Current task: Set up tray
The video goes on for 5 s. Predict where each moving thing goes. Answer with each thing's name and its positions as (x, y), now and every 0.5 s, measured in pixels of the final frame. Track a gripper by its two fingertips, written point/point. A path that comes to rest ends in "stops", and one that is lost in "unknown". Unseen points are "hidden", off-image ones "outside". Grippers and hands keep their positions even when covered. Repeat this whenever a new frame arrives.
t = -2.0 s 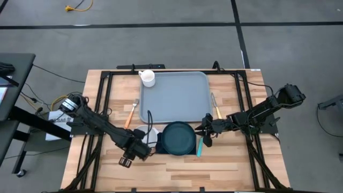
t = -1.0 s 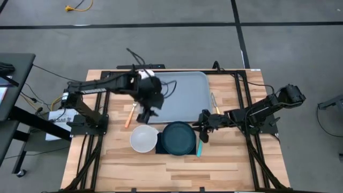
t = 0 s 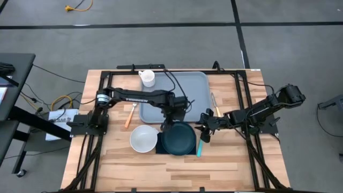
robot's left gripper: (175, 121)/(173, 126) (178, 120)/(177, 125) (178, 116)/(177, 121) (177, 125)/(175, 130) (174, 139)/(171, 144) (176, 147)/(172, 152) (176, 151)/(173, 156) (177, 153)/(174, 158) (175, 153)/(173, 159) (175, 155)/(172, 160) (174, 156)/(173, 157)

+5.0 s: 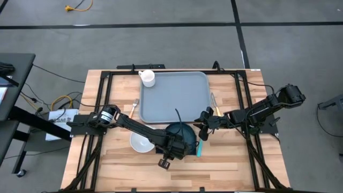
dark teal plate: (180, 138) (182, 138) (178, 133) (176, 128) (176, 116) (166, 94) (165, 96) (164, 99) (162, 99) stops
robot's left gripper: (174, 156)/(173, 157) (175, 153)/(175, 153) (172, 149)/(172, 149) (171, 145)/(171, 145) (171, 134)/(171, 134) (164, 110)/(164, 110) (162, 111)/(162, 111) (161, 113)/(161, 113) (160, 113)/(160, 113) stops

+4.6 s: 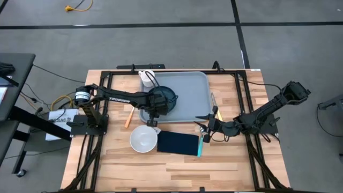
robot's left gripper: (158, 114)/(158, 114) (159, 113)/(158, 115) (154, 134)/(154, 136) (146, 151)/(145, 153) (144, 152)/(143, 157) (143, 152)/(142, 157) (142, 151)/(141, 156) (142, 149)/(141, 154) (142, 149)/(141, 154) (142, 150)/(142, 151) (146, 150)/(146, 150)

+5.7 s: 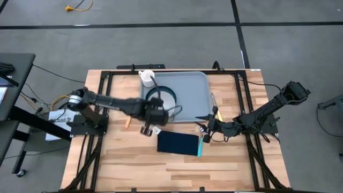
robot's left gripper: (157, 119)/(157, 119) (156, 109)/(156, 109) (158, 108)/(158, 108) (158, 110)/(158, 110) (158, 109)/(158, 109) (158, 110)/(158, 111) (158, 108)/(158, 111) (156, 114)/(156, 117) (158, 138)/(156, 141) (153, 130)/(153, 133) (148, 132)/(148, 136)
robot's right gripper: (194, 122)/(195, 118) (194, 122)/(195, 118) (194, 122)/(195, 118) (194, 122)/(195, 118) (194, 122)/(195, 118) (194, 122)/(195, 118) (194, 122)/(195, 118) (194, 122)/(195, 118) (191, 124)/(192, 120) (181, 140)/(181, 136) (177, 148)/(177, 144)

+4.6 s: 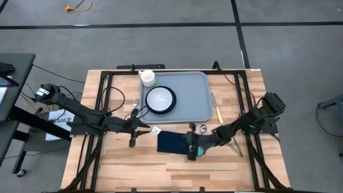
folded navy napkin: (178, 143) (178, 143) (178, 143) (178, 143) (178, 143) (177, 143) (176, 144) (174, 143) (168, 139) (176, 123) (184, 107)
robot's left gripper: (151, 128)/(151, 131) (147, 135)/(147, 139) (141, 131)/(141, 135) (140, 136)/(141, 140) (141, 141)/(141, 145) (140, 144)/(139, 148) stops
robot's right gripper: (177, 144)/(177, 140) (176, 152)/(176, 148) (178, 159)/(179, 155) (179, 151)/(179, 147) (167, 151)/(168, 147) (168, 151)/(168, 147) (169, 151)/(169, 149) (168, 147)/(168, 147) (163, 135)/(163, 135) (176, 117)/(176, 117) (182, 88)/(182, 88)

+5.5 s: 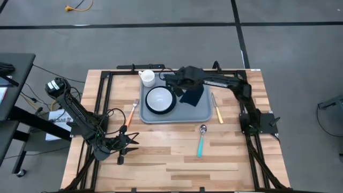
folded navy napkin: (192, 91) (192, 93) (192, 96) (192, 99) (191, 102) stops
robot's right gripper: (191, 82)/(191, 82) (192, 95)/(192, 95) (188, 90)/(188, 90) (188, 87)/(188, 87) (186, 94)/(187, 93) (183, 100)/(188, 95) (190, 101)/(194, 97) (190, 105)/(191, 101) (191, 98)/(192, 95) (195, 98)/(196, 95) (196, 112)/(197, 109)

